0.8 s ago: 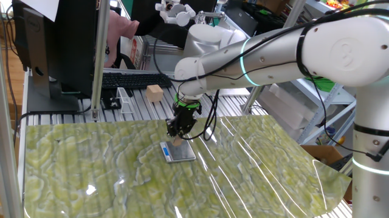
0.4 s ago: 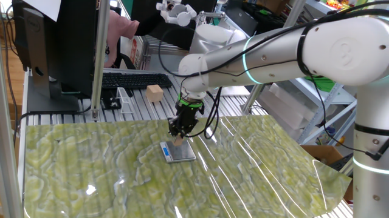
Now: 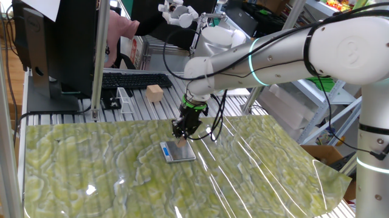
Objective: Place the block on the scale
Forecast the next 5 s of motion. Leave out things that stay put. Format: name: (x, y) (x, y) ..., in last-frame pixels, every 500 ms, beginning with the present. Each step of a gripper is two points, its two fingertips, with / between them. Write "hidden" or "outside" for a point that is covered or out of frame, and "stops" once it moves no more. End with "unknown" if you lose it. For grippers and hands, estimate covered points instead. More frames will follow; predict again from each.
gripper: (179, 143)/(184, 142) (177, 143)/(183, 142) (175, 144)/(181, 142) (176, 145)/(181, 143) (175, 145)/(181, 144) (175, 145)/(180, 144) (174, 145)/(180, 144) (173, 145)/(181, 143) (178, 145)/(186, 143) (187, 145)/(192, 144) (190, 144)/(190, 144)

